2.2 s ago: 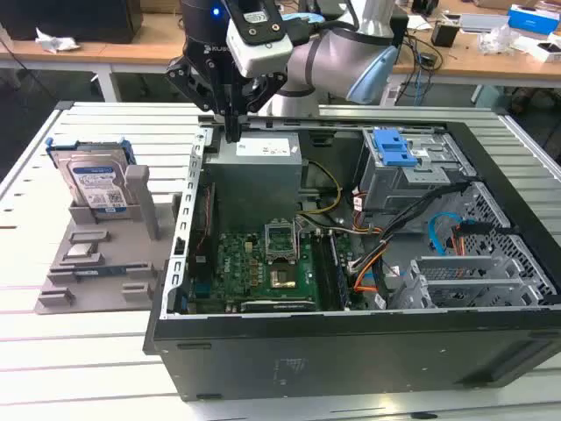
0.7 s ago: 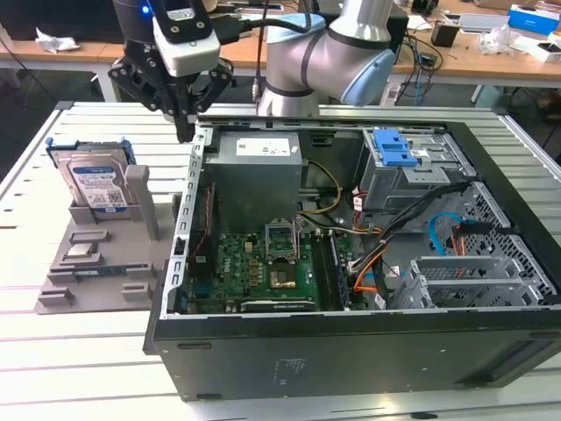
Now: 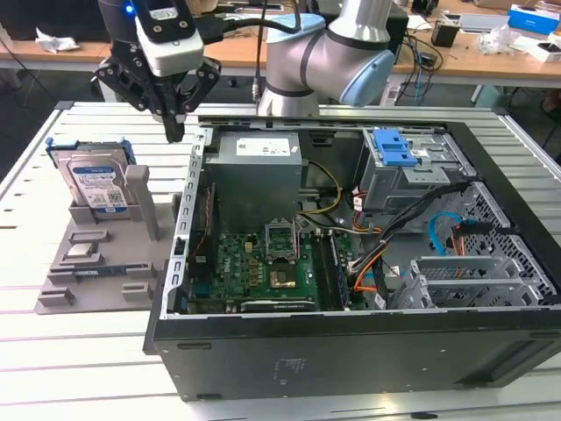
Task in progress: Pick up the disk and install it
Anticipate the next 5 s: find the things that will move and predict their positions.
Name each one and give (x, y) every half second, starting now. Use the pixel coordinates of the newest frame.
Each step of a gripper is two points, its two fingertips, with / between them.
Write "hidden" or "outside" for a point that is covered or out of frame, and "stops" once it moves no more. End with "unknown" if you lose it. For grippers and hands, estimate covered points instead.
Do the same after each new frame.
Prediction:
gripper: (178, 135)/(177, 135) (171, 135)/(170, 135) (162, 135)/(161, 135) (153, 135)/(153, 135) (146, 135)/(146, 135) (136, 135)/(135, 135) (127, 135)/(127, 135) (119, 135)/(118, 135) (112, 135)/(111, 135) (104, 135)/(104, 135) (97, 135)/(96, 135)

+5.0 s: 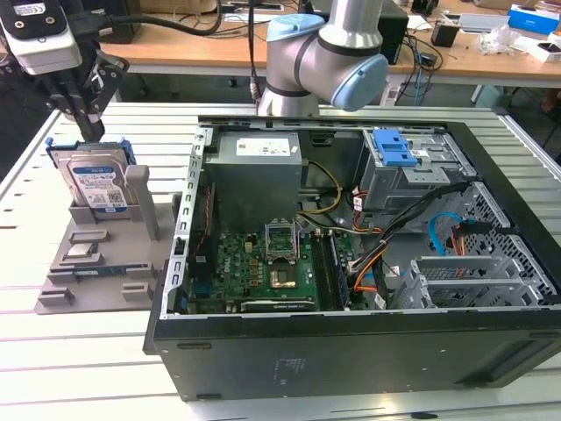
gripper: (97, 135)/(96, 135) (91, 135)/(90, 135) (85, 135)/(84, 135) (76, 135)/(76, 135) (61, 135)/(61, 135) (51, 134)/(50, 134) (42, 133)/(41, 133) (38, 130)/(38, 130) stops

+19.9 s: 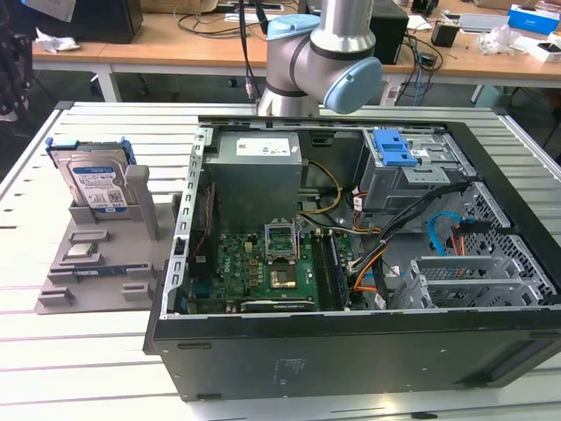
gripper: (27, 131)/(26, 131) (27, 131)/(26, 131) (27, 131)/(26, 132) (32, 125)/(21, 138) (34, 121)/(18, 140) (38, 115)/(23, 133) (44, 107)/(30, 124) (48, 104)/(34, 121) (55, 114)/(42, 130) (62, 121)/(50, 138) (67, 128)/(58, 144)

